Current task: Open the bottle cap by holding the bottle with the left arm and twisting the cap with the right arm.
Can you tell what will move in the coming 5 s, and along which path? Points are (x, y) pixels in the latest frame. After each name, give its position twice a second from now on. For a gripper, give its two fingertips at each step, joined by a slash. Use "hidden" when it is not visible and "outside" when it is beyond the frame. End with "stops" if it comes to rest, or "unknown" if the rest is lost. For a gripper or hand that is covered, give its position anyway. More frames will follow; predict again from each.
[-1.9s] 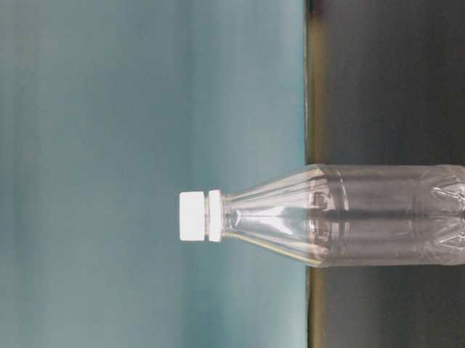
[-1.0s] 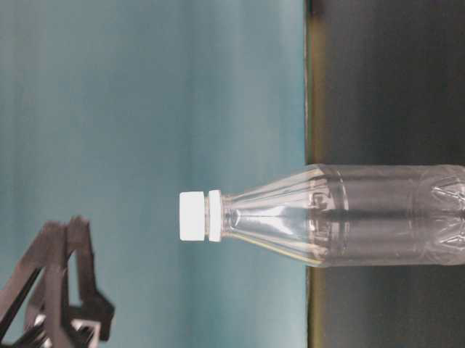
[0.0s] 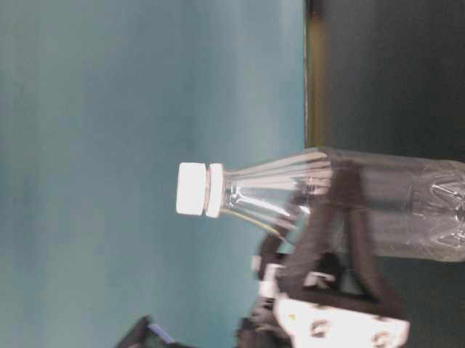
clear plastic bottle: (352, 202) (352, 221) stops
white bottle cap: (191, 189) (193, 222) stops
left gripper: outside outside outside (122, 42)/(73, 43) (153, 169)/(119, 232) (174, 189)/(147, 265) (184, 196)/(166, 251) (195, 202)/(185, 236) (196, 220)/(195, 219) (193, 233)/(198, 209) (193, 231)/(199, 207)
right gripper: (349, 163)/(302, 194) (445, 186)/(396, 204) (446, 187)/(401, 202) (448, 189)/(407, 199) (447, 188)/(402, 203) (445, 186)/(400, 203) (446, 187)/(400, 203) (446, 187)/(400, 202) (447, 186)/(402, 200) stops

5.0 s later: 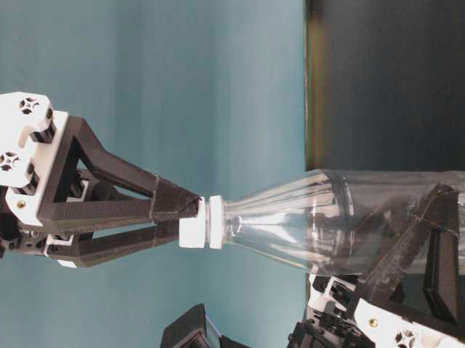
left gripper: (193, 231)/(199, 207) (188, 221)/(201, 188) (178, 197)/(174, 185) (172, 191)/(162, 230) (182, 189)/(171, 257) (201, 196)/(196, 250) (202, 204)/(202, 233) (199, 218)/(203, 221) (195, 232)/(205, 210) (195, 234)/(205, 206) (192, 229)/(209, 191)

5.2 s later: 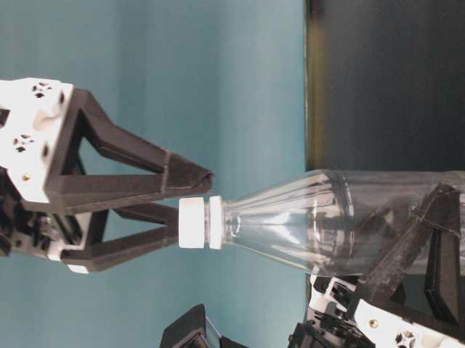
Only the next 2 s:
left gripper: (190, 225)/(212, 181) (157, 155)/(159, 121) (138, 114)/(129, 86) outside outside
right gripper: (449, 186)/(403, 200) (459, 177)/(415, 197) (464, 174)/(423, 197) (464, 178)/(426, 201) (464, 180)/(427, 202)

